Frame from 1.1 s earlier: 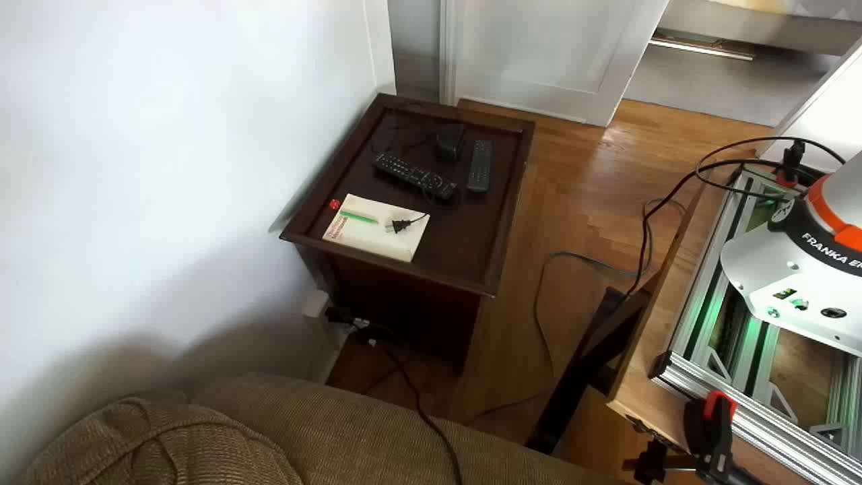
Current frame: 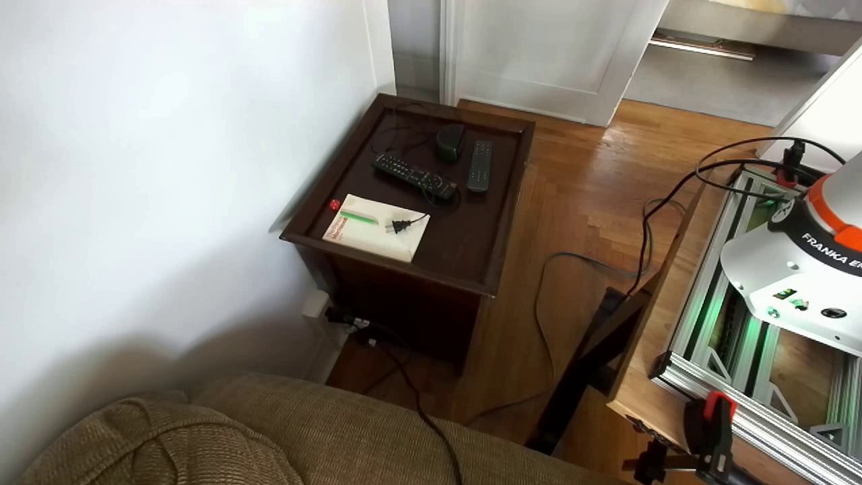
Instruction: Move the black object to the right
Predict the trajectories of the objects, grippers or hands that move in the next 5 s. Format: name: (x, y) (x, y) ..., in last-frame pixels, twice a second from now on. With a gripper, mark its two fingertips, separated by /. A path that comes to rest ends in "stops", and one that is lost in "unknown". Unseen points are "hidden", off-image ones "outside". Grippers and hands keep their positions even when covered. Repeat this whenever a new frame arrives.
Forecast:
gripper: outside outside (544, 10)/(502, 28) (535, 35)/(494, 52) (539, 50)/(498, 68) (537, 57)/(497, 75) (514, 88)/(481, 104) (480, 106)/(468, 111) (459, 125)/(459, 125) (451, 131)/(451, 131) (448, 136)/(448, 137)

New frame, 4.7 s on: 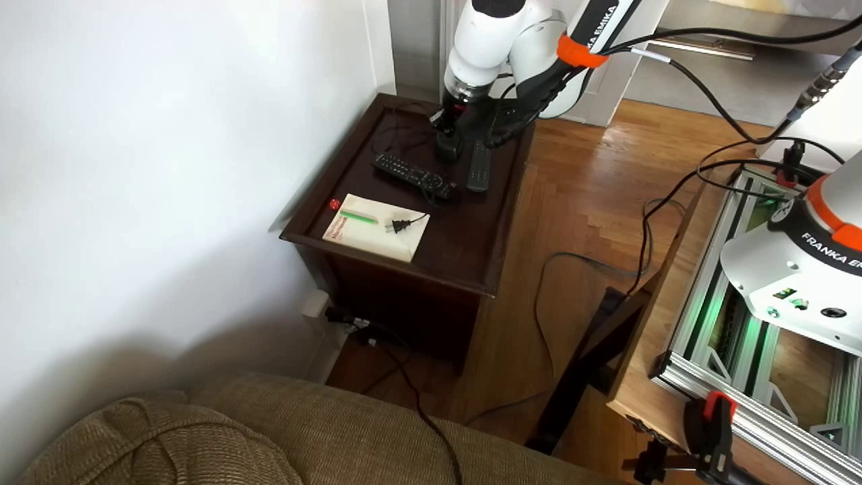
gripper: (448, 134)/(448, 134) (448, 137)/(447, 137) (444, 137)/(444, 137) (442, 135)/(442, 136) (442, 137)/(442, 137) (444, 136)/(443, 136) (449, 133)/(448, 133) (448, 134)/(448, 134) (441, 135)/(440, 135) (458, 112)/(437, 122) (477, 84)/(439, 101)

